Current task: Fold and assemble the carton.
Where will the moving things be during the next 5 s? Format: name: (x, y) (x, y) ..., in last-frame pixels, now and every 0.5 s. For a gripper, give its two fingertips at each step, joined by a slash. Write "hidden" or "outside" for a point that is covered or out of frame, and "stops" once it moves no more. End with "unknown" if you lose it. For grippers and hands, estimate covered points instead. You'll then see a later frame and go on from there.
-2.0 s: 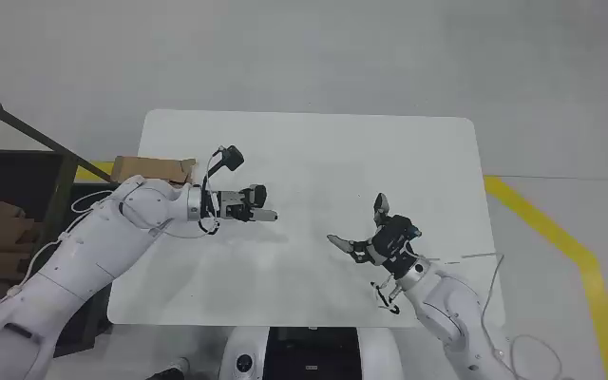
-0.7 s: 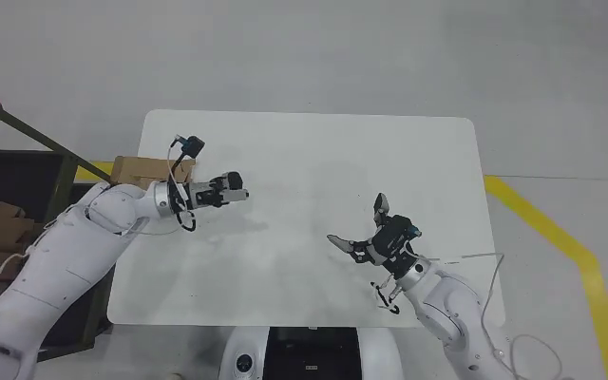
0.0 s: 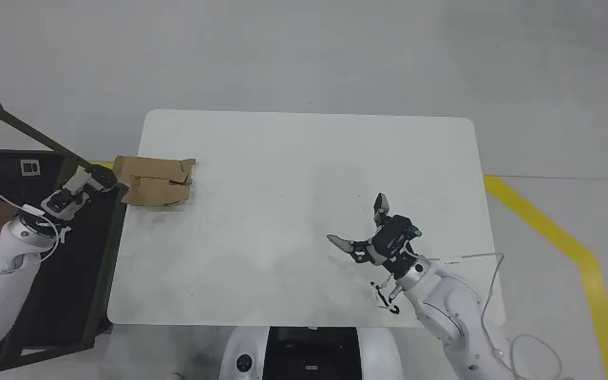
brown cardboard carton: (155, 180) (155, 180) (155, 180) (155, 180) (155, 180) (155, 180) (154, 179) (146, 166) (150, 147) (215, 143) (265, 153)
robot's left gripper: (110, 170)/(86, 172) (112, 171)/(86, 170) (62, 171)/(19, 156) (86, 193)/(61, 170) (108, 191)/(92, 165) (122, 184)/(110, 157) (122, 173)/(116, 156) (103, 150)/(103, 149) (102, 120)/(102, 120) (179, 103)/(179, 103) (244, 112)/(243, 112)

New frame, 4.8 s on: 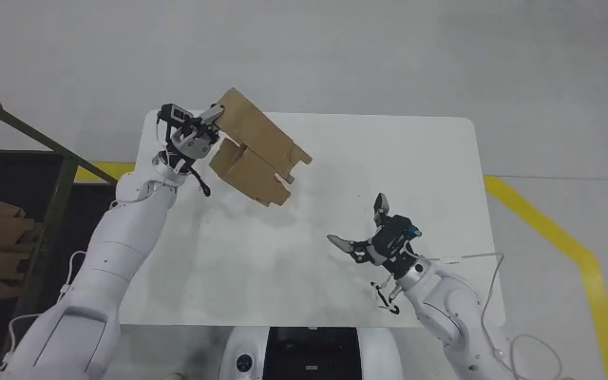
brown cardboard carton: (257, 149) (275, 158) (275, 168) (275, 178) (281, 185) (286, 192) (290, 193) (298, 186) (315, 171) (325, 161) (325, 160)
robot's left gripper: (224, 106)/(224, 106) (247, 114)/(246, 114) (247, 119)/(247, 118) (248, 129)/(247, 128) (260, 135)/(259, 135) (269, 143)/(268, 142) (277, 147)/(277, 147) (271, 150)/(234, 121) (283, 173)/(258, 146) (302, 187)/(287, 161) (311, 179)/(304, 166)
robot's right gripper: (326, 240)/(371, 196) (326, 240)/(371, 196) (326, 242)/(364, 204) (320, 225)/(331, 214) (316, 214)/(311, 210) (312, 205)/(306, 205) (312, 202)/(311, 203) (322, 194)/(322, 195) (347, 173)/(347, 173) (339, 178)/(339, 178) (338, 177)/(338, 177)

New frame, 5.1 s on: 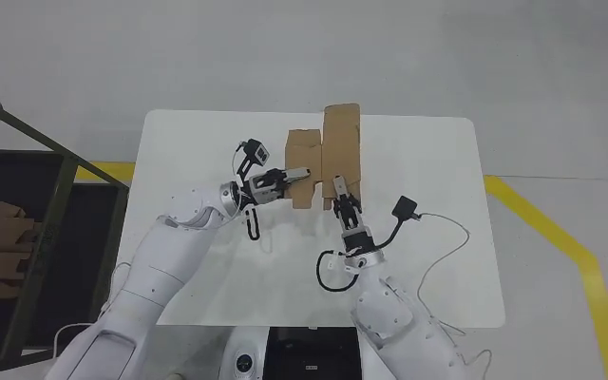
brown cardboard carton: (325, 159) (300, 154) (295, 191) (298, 208) (298, 206) (313, 187) (329, 172) (335, 178) (330, 176) (316, 170) (295, 174)
robot's left gripper: (312, 176)/(309, 169) (284, 166)/(284, 166) (274, 197)/(274, 196) (277, 211)/(277, 211) (276, 209)/(276, 209) (263, 155)/(252, 148) (267, 157)/(256, 143) (277, 167)/(274, 155) (291, 162)/(289, 152) (288, 147)/(288, 147) (260, 147)/(260, 147)
robot's right gripper: (337, 176)/(337, 176) (360, 170)/(357, 178) (338, 198)/(329, 206) (328, 201)/(322, 207) (317, 201)/(317, 201) (343, 177)/(343, 177) (335, 188)/(335, 188) (347, 191)/(347, 191) (342, 191)/(342, 191) (345, 178)/(343, 183) (357, 192)/(341, 195)

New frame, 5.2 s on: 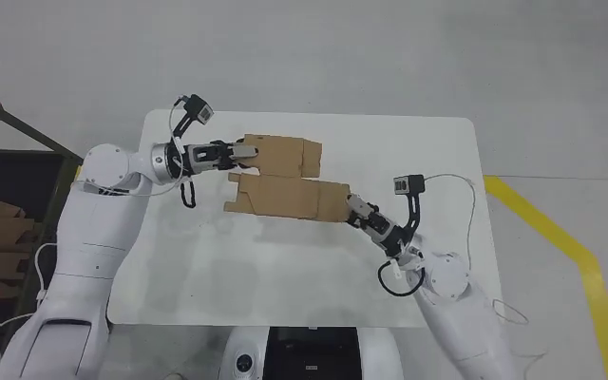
brown cardboard carton: (285, 179) (284, 193) (285, 195) (288, 190) (291, 189) (294, 188) (295, 189) (291, 192) (290, 193) stops
robot's left gripper: (259, 151)/(259, 151) (265, 162)/(265, 162) (264, 164)/(264, 164) (267, 161)/(267, 161) (256, 149)/(248, 141) (256, 153)/(238, 141) (258, 157)/(242, 146) (261, 157)/(248, 147) (264, 159)/(256, 149) (270, 160)/(269, 156) (266, 165)/(268, 162)
robot's right gripper: (351, 199)/(333, 199) (325, 213)/(318, 214) (319, 218)/(316, 219) (317, 219)/(317, 219) (319, 213)/(319, 213) (319, 216)/(319, 217) (319, 216)/(319, 216) (314, 218)/(315, 218) (313, 220)/(313, 220) stops

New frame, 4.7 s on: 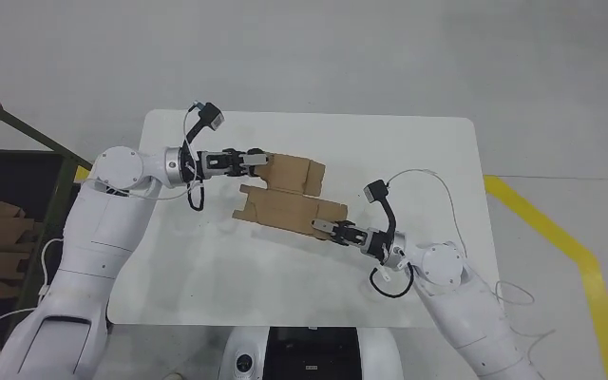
brown cardboard carton: (288, 196) (288, 197) (288, 198) (288, 187) (291, 194) (295, 205) (298, 213) (300, 217) (303, 220) stops
robot's left gripper: (268, 162)/(268, 159) (267, 168)/(269, 166) (267, 171)/(268, 171) (265, 165)/(265, 165) (262, 167)/(262, 167) (278, 189)/(278, 189) (284, 197)/(284, 197) (287, 203)/(287, 202) (288, 200)/(288, 200) (284, 193)/(281, 190) (280, 193)/(248, 176)
robot's right gripper: (312, 222)/(312, 222) (312, 224)/(312, 224) (313, 224)/(313, 224) (326, 210)/(327, 211) (352, 208)/(340, 206) (328, 211)/(315, 210) (324, 208)/(317, 209) (314, 209)/(311, 211) (310, 210)/(309, 211) stops

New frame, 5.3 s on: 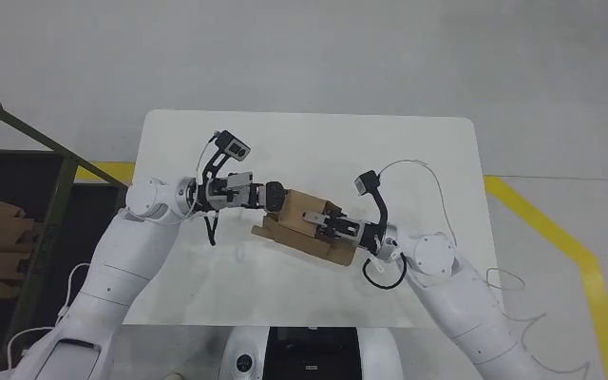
brown cardboard carton: (303, 226) (299, 228) (305, 220) (308, 217) (310, 213) (308, 223) (309, 226) (316, 212) (317, 207) (313, 212) (309, 218)
robot's left gripper: (286, 197)/(249, 177) (294, 201)/(265, 183) (282, 184)/(248, 167) (279, 179)/(249, 160) (279, 179)/(249, 160) (274, 176)/(249, 156) (269, 181)/(242, 161) (271, 189)/(248, 169) (285, 192)/(265, 175) (287, 184)/(269, 170) (290, 185)/(274, 171)
robot's right gripper: (303, 214)/(303, 214) (299, 214)/(299, 215) (306, 208)/(305, 209) (313, 202)/(313, 202) (313, 202)/(313, 202) (308, 210)/(308, 210) (309, 217)/(309, 217) (321, 203)/(321, 203) (316, 197)/(316, 197) (311, 208)/(311, 208) (307, 217)/(307, 217)

